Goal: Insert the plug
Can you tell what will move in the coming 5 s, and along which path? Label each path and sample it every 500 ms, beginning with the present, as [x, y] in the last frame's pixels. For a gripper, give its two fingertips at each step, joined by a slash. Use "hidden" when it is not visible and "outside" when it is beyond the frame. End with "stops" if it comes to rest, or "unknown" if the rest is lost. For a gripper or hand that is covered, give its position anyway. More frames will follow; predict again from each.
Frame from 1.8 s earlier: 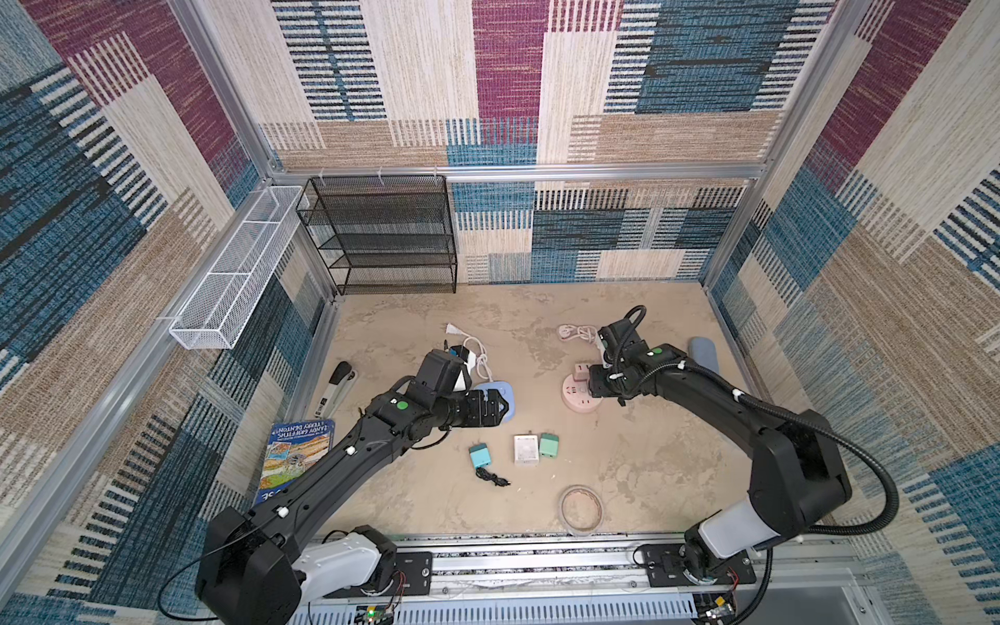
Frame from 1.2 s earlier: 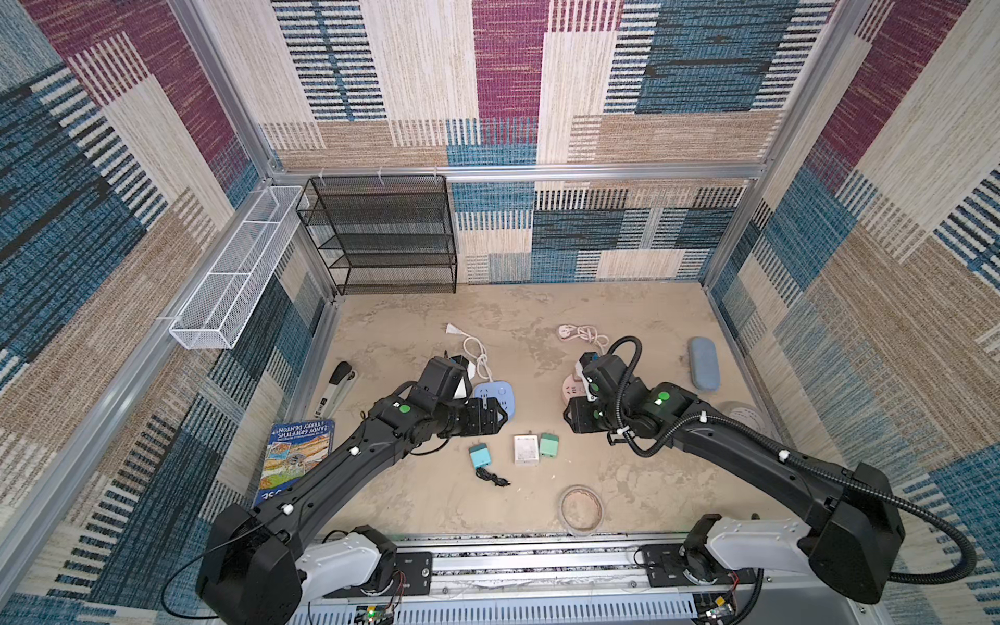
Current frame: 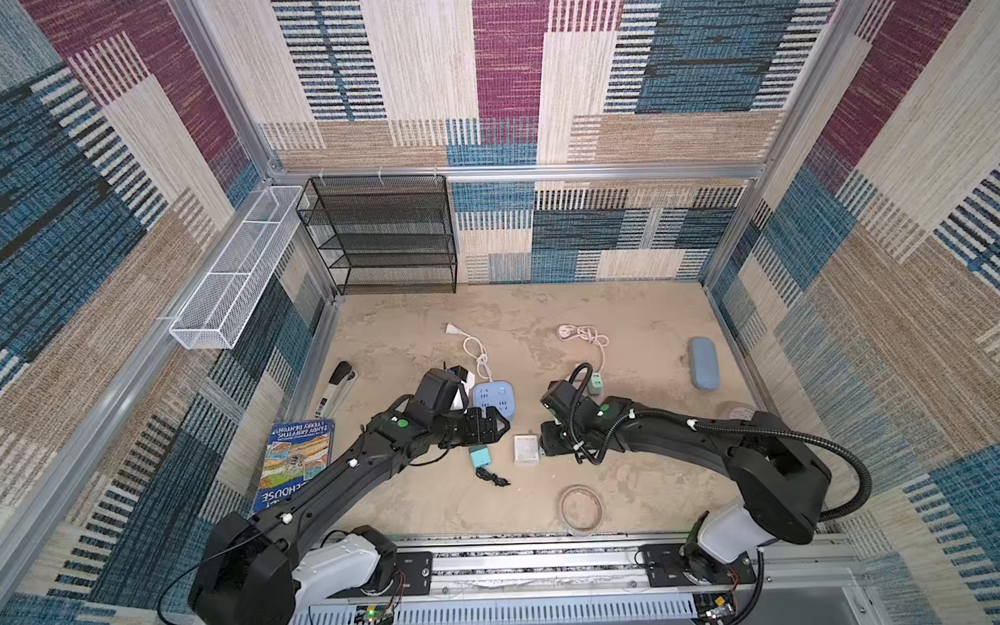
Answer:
green plug adapter: [548, 445] hidden hidden hidden [544, 428] [533, 426] [527, 425] [525, 423] [522, 426] [512, 409] [511, 374]
robot's left gripper: [476, 432]/[509, 426] [476, 432]/[509, 426] [477, 432]/[510, 426] [478, 432]/[509, 426] [487, 425]/[514, 420] [502, 424]/[525, 418] [514, 426]/[530, 421] [520, 426]/[529, 423] [521, 425]/[528, 423] [499, 406]/[505, 402] [501, 372]/[504, 367]
robot's right gripper: [541, 443]/[559, 441] [540, 447]/[559, 444] [545, 449]/[564, 446] [549, 445]/[564, 441] [541, 436]/[554, 428] [528, 437]/[540, 428] [521, 435]/[533, 425] [519, 436]/[531, 425] [519, 437]/[533, 426] [528, 405]/[549, 399] [532, 373]/[542, 375]

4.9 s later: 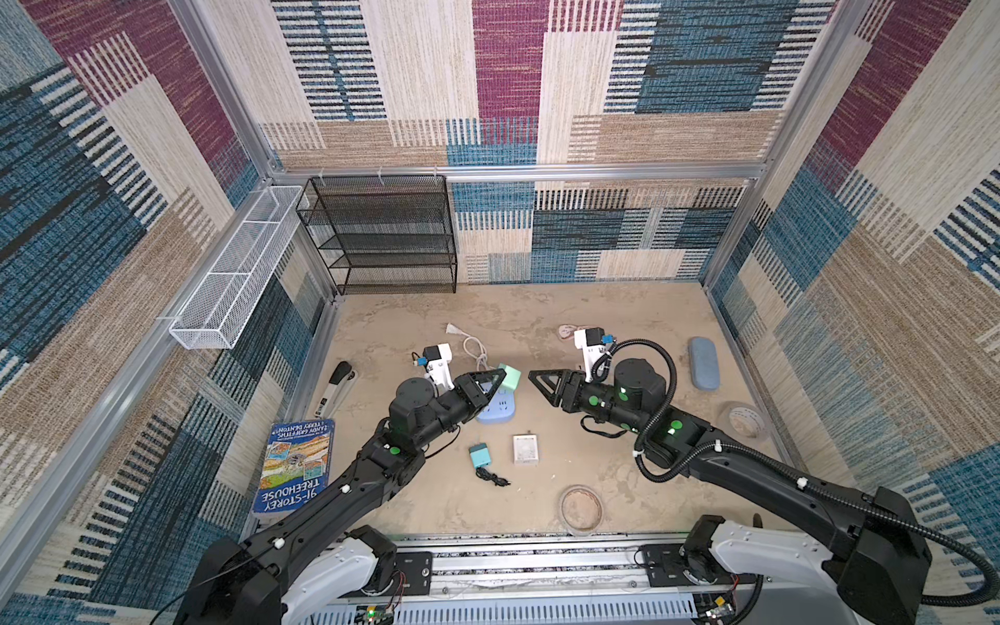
green plug adapter: [509, 377] [517, 364] [520, 362] [527, 361] [531, 359] [551, 362] [563, 366] [566, 372] [572, 383] stops
robot's left gripper: [499, 377]/[503, 372] [509, 365]/[510, 359] [512, 365]/[512, 360] [520, 366]/[521, 361] [514, 374]/[516, 360] [462, 387]/[496, 378] [457, 410]/[491, 407] [462, 415]/[494, 412] [468, 417]/[499, 414] stops
robot's right gripper: [530, 375]/[541, 375] [533, 368]/[539, 371] [526, 367]/[530, 370] [523, 367]/[526, 369] [531, 362]/[533, 364] [554, 360]/[562, 363] [560, 369]/[570, 370] [559, 370]/[569, 370] [567, 384]/[578, 383] stops

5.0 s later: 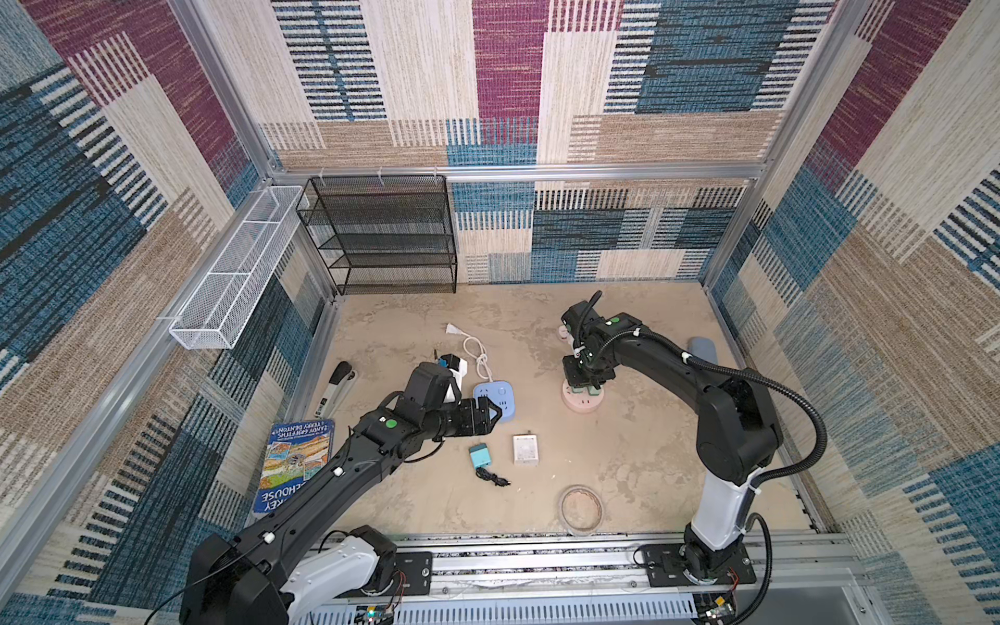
robot's left gripper: [470, 416]/[501, 413] [471, 415]/[501, 412] [471, 416]/[501, 413] [471, 416]/[501, 413] [471, 416]/[501, 413] [472, 416]/[502, 413] [472, 413]/[502, 411] [471, 410]/[502, 407] [471, 412]/[502, 409] [451, 424]/[483, 420] [419, 439]/[452, 426]
robot's right gripper: [573, 383]/[583, 381] [573, 384]/[582, 383] [572, 385]/[582, 384] [572, 387]/[581, 385] [571, 388]/[580, 387] [571, 390]/[580, 388] [570, 387]/[580, 385] [564, 382]/[581, 380] [565, 376]/[583, 374] [509, 411]/[525, 406] [478, 450]/[500, 440]

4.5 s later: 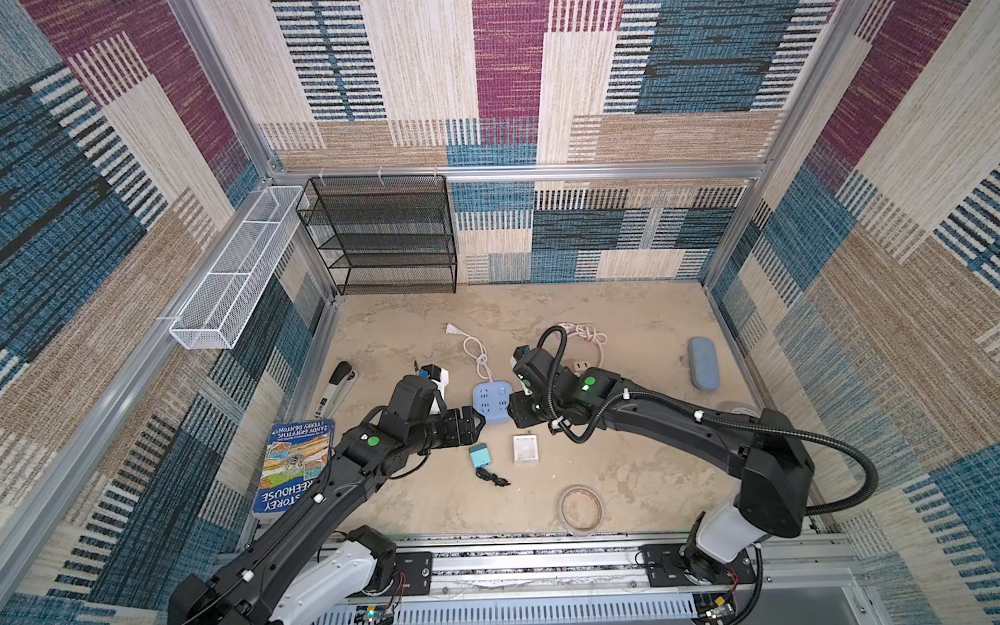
teal plug with black cable: [483, 459] [483, 459] [483, 459] [485, 459] [485, 456] [484, 447] [484, 439] [485, 435] [488, 432] [493, 428] [497, 423]
robot's left gripper: [451, 424]/[483, 420] [419, 439]/[452, 426] [421, 441]/[452, 427] [425, 441]/[454, 426] [431, 437]/[458, 423] [443, 434]/[465, 422] [465, 428]/[481, 418] [475, 428]/[486, 421] [478, 430]/[488, 423] [485, 428]/[491, 424] [490, 418]/[495, 412]
robot's right gripper: [509, 411]/[525, 406] [478, 450]/[500, 440] [472, 459]/[492, 449] [473, 461]/[490, 453] [474, 456]/[488, 449] [479, 448]/[492, 439] [478, 442]/[491, 432] [479, 444]/[491, 433] [481, 440]/[494, 428] [482, 438]/[495, 427] [503, 427]/[524, 409]

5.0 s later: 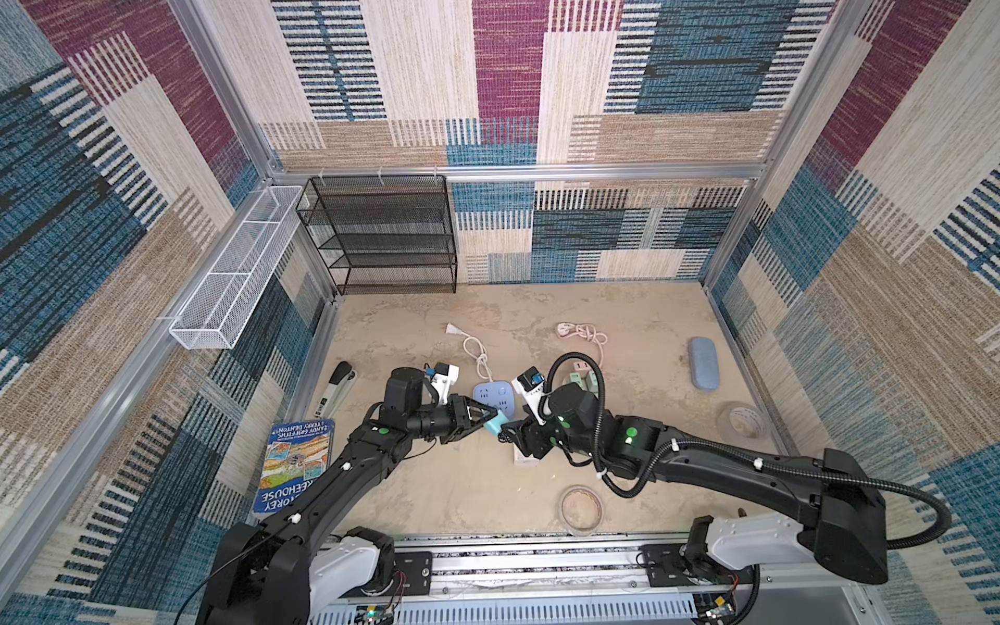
teal plug with black cable: [497, 423] [498, 416] [498, 409] [497, 401] [495, 395] [495, 393] [495, 359] [473, 327] [484, 362] [486, 373] [484, 387]
robot's left gripper: [490, 418]/[495, 412] [493, 412]/[496, 405] [494, 408]/[495, 400] [495, 402]/[494, 393] [493, 396]/[492, 388] [482, 400]/[482, 370] [401, 375]/[433, 351] [400, 414]/[433, 393] [409, 419]/[440, 399] stops
robot's right gripper: [503, 427]/[524, 409] [513, 424]/[534, 400] [499, 425]/[516, 401] [493, 414]/[505, 397] [491, 408]/[501, 391] [490, 404]/[500, 389] [492, 359]/[506, 354] [467, 324]/[483, 323] [479, 362]/[496, 360] [479, 375]/[496, 372] [479, 387]/[495, 384]

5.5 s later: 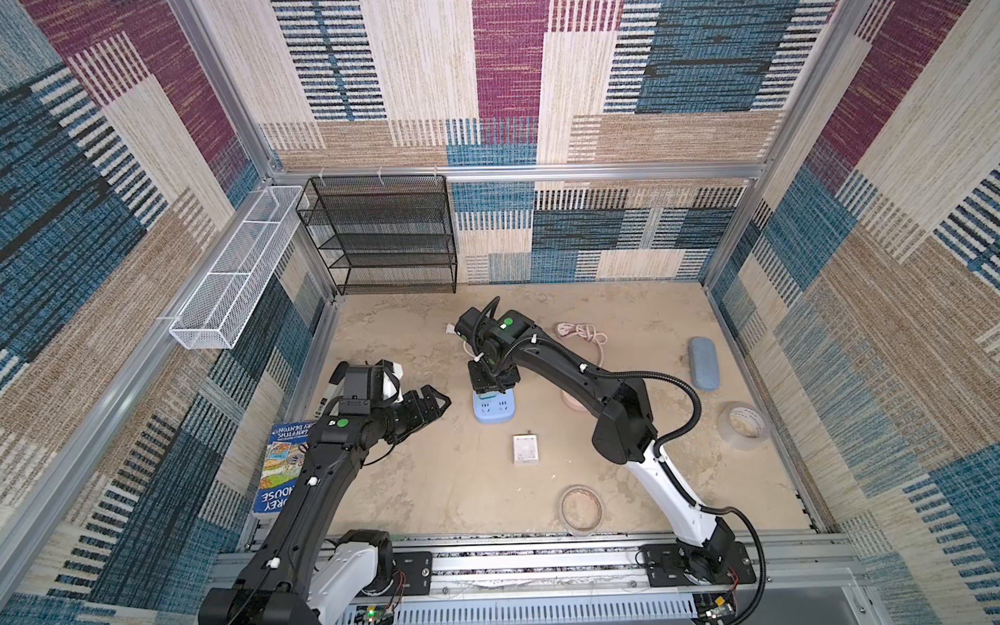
teal plug with black cable: [486, 391] [484, 391] [483, 394] [503, 400] [503, 400] [505, 395] [509, 378] stops
blue power strip: [494, 402] [494, 402] [492, 403] [512, 409] [513, 409] [514, 403] [519, 386] stops
robot's right gripper: [480, 390]/[496, 387] [477, 391]/[493, 388] [478, 395]/[494, 391] [498, 402]/[514, 398] [497, 401]/[512, 396] [499, 397]/[514, 393] [503, 376]/[519, 374] [497, 368]/[524, 365] [526, 385]/[554, 382] [513, 433]/[542, 428] [509, 451]/[537, 445]

